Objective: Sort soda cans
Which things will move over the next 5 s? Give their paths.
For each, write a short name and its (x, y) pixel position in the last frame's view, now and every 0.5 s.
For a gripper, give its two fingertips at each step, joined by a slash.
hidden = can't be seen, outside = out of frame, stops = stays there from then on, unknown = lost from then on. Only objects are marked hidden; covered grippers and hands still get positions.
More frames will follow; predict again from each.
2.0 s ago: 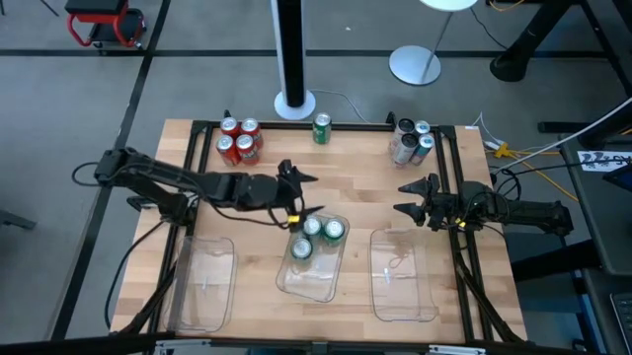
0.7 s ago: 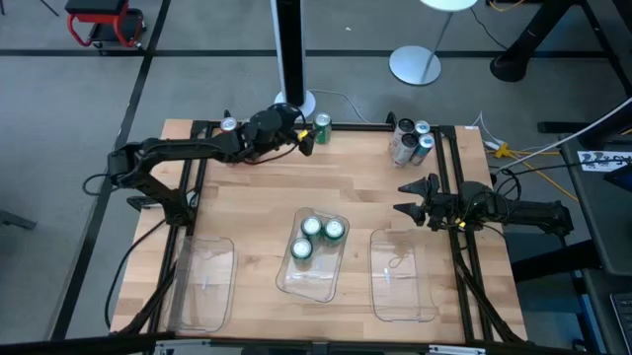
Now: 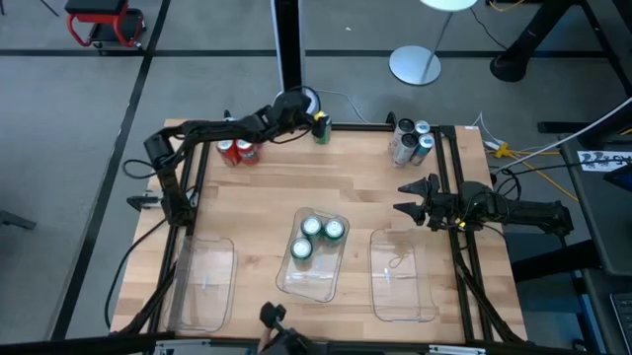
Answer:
green soda can: (322, 128) (322, 128) (322, 128) (322, 128) (323, 129) (323, 130) (323, 141) (321, 189) (320, 218) (321, 235) (323, 246)
robot's left gripper: (311, 106)/(329, 118) (314, 106)/(331, 118) (315, 112)/(332, 124) (314, 113)/(330, 125) (315, 114)/(327, 124) (319, 116)/(331, 127) (329, 124)/(339, 140) (331, 173)/(335, 194) (329, 210)/(329, 234) (332, 223)/(333, 245) (337, 237)/(336, 258)

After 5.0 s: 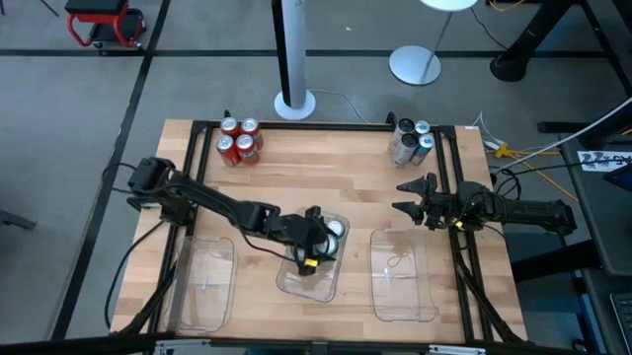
robot's left gripper: (337, 237)/(336, 258) (339, 241)/(336, 262) (339, 241)/(337, 262) (339, 240)/(336, 263) (339, 236)/(334, 262) (321, 206)/(320, 234) (299, 191)/(301, 217) (298, 192)/(299, 218) stops
robot's right gripper: (392, 204)/(397, 188) (393, 205)/(397, 188) (393, 205)/(397, 188) (393, 205)/(397, 189) (393, 204)/(397, 188) (396, 195)/(404, 178) (398, 177)/(401, 159) (403, 169)/(400, 148) (410, 166)/(410, 143) (418, 156)/(420, 133) (411, 153)/(413, 130)

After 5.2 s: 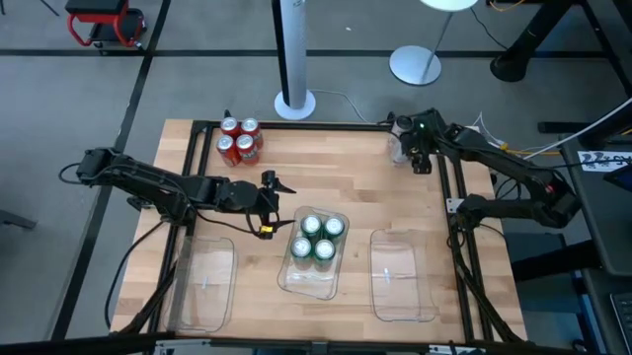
silver can with black top: (402, 150) (400, 150) (397, 151) (392, 151) (390, 152) (385, 153) (383, 153) (380, 152) (375, 152) (371, 153) (367, 152)
robot's right gripper: (409, 155)/(409, 133) (403, 158)/(403, 135) (396, 157)/(396, 134) (390, 158)/(389, 135) (390, 161)/(388, 139) (384, 161)/(382, 139) (385, 162)/(382, 140) (378, 159)/(376, 136) (378, 156)/(377, 133) (374, 162)/(371, 142) (375, 159)/(372, 141)

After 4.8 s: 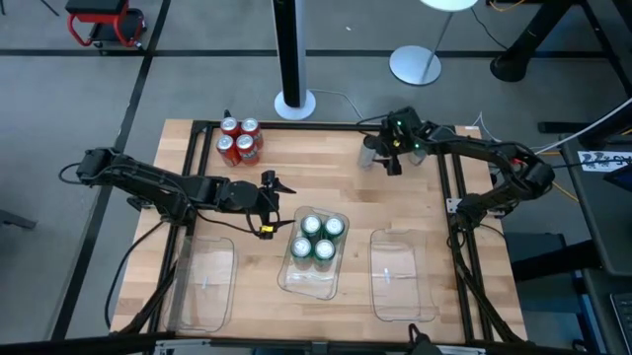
silver can with black top: (367, 153) (365, 151) (367, 155) (367, 155) (367, 156) (366, 156) (360, 158) (354, 159) (354, 159) (353, 161) (350, 162)
robot's right gripper: (372, 160)/(370, 143) (373, 145)/(371, 126) (372, 149)/(368, 126) (371, 155)/(365, 131) (370, 161)/(364, 139) (367, 167)/(359, 146) (367, 166)/(361, 149) (363, 162)/(359, 152) (367, 164)/(361, 148) (359, 167)/(355, 149) (357, 166)/(353, 149)

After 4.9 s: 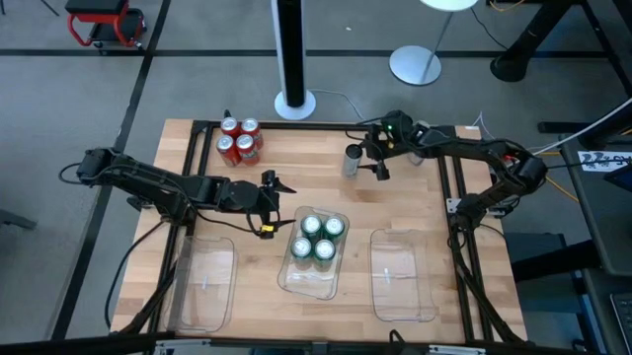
silver can with black top: (351, 162) (350, 163) (350, 163) (349, 164) (345, 163) (352, 160) (380, 176) (398, 201) (399, 228) (394, 242) (391, 245)
robot's right gripper: (357, 167)/(353, 149) (356, 170)/(351, 147) (347, 171)/(343, 149) (344, 172)/(340, 150) (340, 168)/(337, 152) (346, 167)/(343, 151) (378, 183)/(373, 165) (397, 213)/(390, 194) (399, 241)/(391, 223) (389, 256)/(381, 238) (387, 255)/(380, 238)

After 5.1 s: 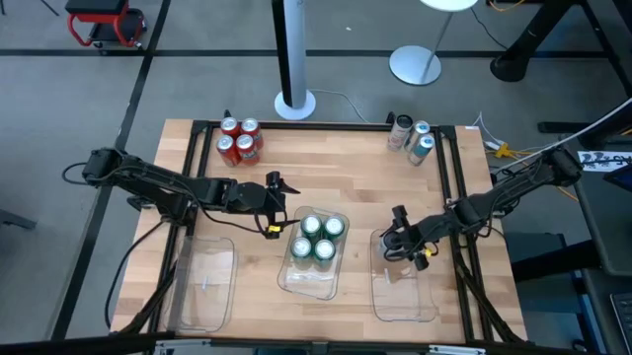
robot's right gripper: (387, 254)/(380, 237) (387, 256)/(378, 232) (392, 260)/(380, 235) (387, 196)/(390, 171) (394, 143)/(399, 118) (400, 122)/(402, 95) (404, 124)/(406, 98) (403, 129)/(404, 104) (404, 133)/(405, 109) (401, 138)/(401, 115) (401, 141)/(401, 118)

